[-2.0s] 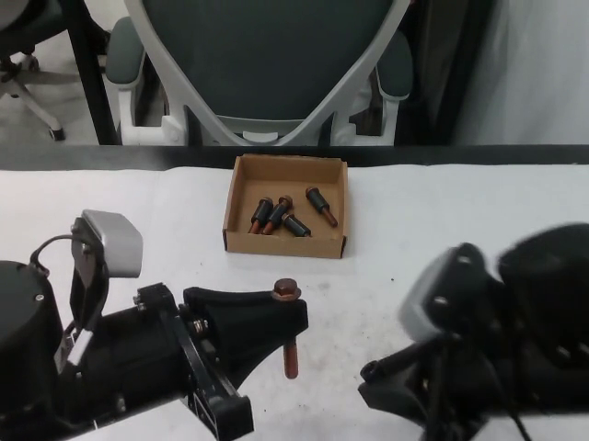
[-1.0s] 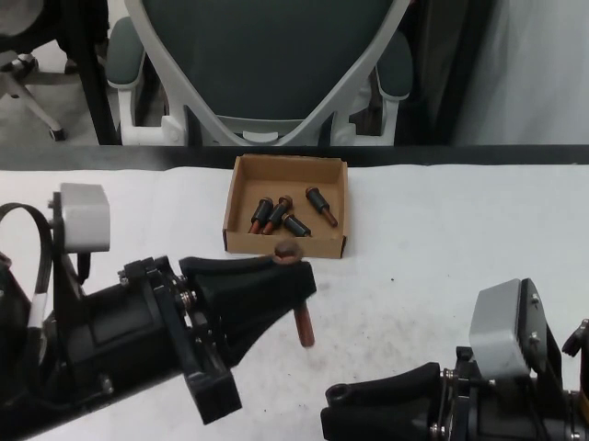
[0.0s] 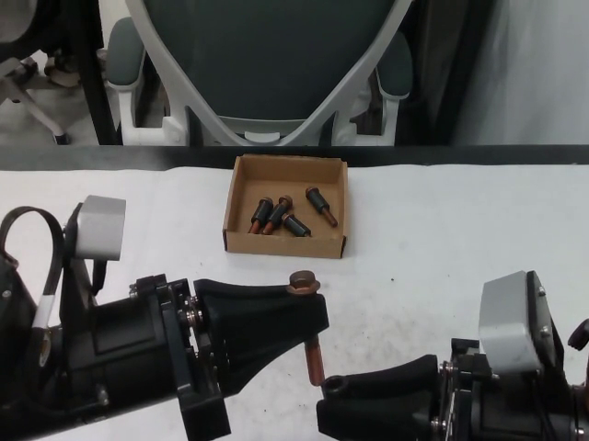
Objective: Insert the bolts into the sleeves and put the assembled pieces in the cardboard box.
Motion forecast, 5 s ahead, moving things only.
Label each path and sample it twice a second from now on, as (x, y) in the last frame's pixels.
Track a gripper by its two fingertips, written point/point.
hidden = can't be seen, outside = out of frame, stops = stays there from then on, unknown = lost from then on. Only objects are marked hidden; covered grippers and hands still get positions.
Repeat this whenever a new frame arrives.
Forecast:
copper-colored bolt: (309, 326) (327, 334) (326, 337) (325, 336) (328, 339) (327, 337) (325, 326) (321, 309) (321, 318) (322, 335) (321, 340)
black sleeve: (338, 405) (334, 410) (333, 414) (333, 415) (334, 413) (335, 400) (335, 399) (332, 405) (331, 407) (331, 410) (329, 415)
robot's left gripper: (311, 303)/(317, 310) (330, 312)/(336, 319) (329, 317)/(335, 325) (329, 318)/(336, 325) (332, 324)/(338, 331) (331, 325)/(338, 333) (330, 303)/(337, 311) (322, 282)/(329, 290) (322, 303)/(330, 312) (328, 314)/(335, 322) (329, 321)/(336, 328)
robot's right gripper: (326, 414)/(337, 393) (322, 415)/(332, 395) (322, 420)/(331, 399) (321, 419)/(330, 397) (324, 419)/(333, 395) (324, 407)/(334, 383) (321, 400)/(332, 377) (320, 411)/(330, 388) (321, 416)/(331, 392) stops

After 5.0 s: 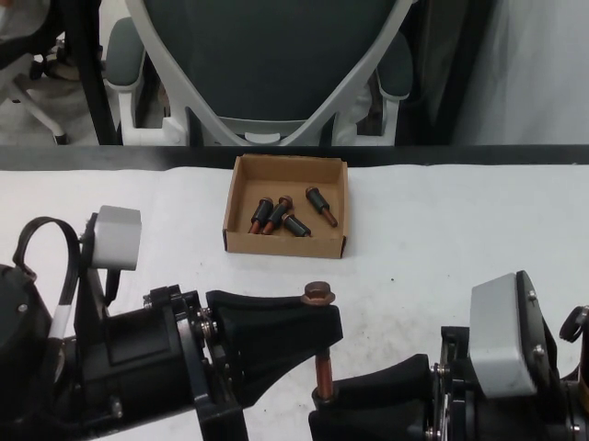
copper-colored bolt: (321, 340) (324, 334) (339, 339) (352, 318) (337, 263) (306, 214) (300, 201) (303, 214) (306, 225) stops
black sleeve: (329, 415) (331, 387) (342, 354) (350, 310) (334, 255) (303, 209) (297, 197) (301, 211) (304, 222) stops
robot's left gripper: (329, 321)/(336, 328) (330, 314)/(336, 322) (323, 304)/(348, 341) (273, 291)/(310, 318) (267, 356)/(268, 357) (186, 348)/(187, 349) (63, 252)/(64, 252) (109, 290)/(110, 290) (73, 240)/(75, 240) (53, 254)/(54, 254) (39, 226)/(40, 226)
robot's right gripper: (320, 420)/(329, 395) (316, 396)/(326, 370) (332, 352)/(343, 328) (339, 329)/(353, 311) (324, 248)/(341, 238) (287, 200)/(302, 194) (273, 169)/(286, 165) (293, 217)/(305, 212) (286, 220)/(313, 212) (302, 200)/(302, 200) (314, 156)/(314, 156)

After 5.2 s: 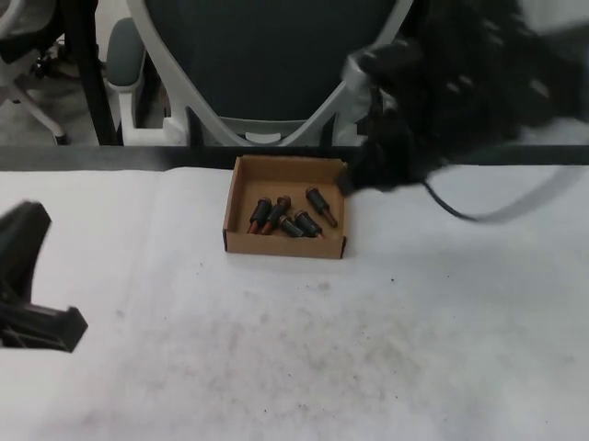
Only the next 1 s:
robot's left gripper: (32, 216)/(34, 216) (59, 242)/(60, 242) outside
robot's right gripper: (334, 152)/(334, 152) (483, 212)/(483, 212) outside

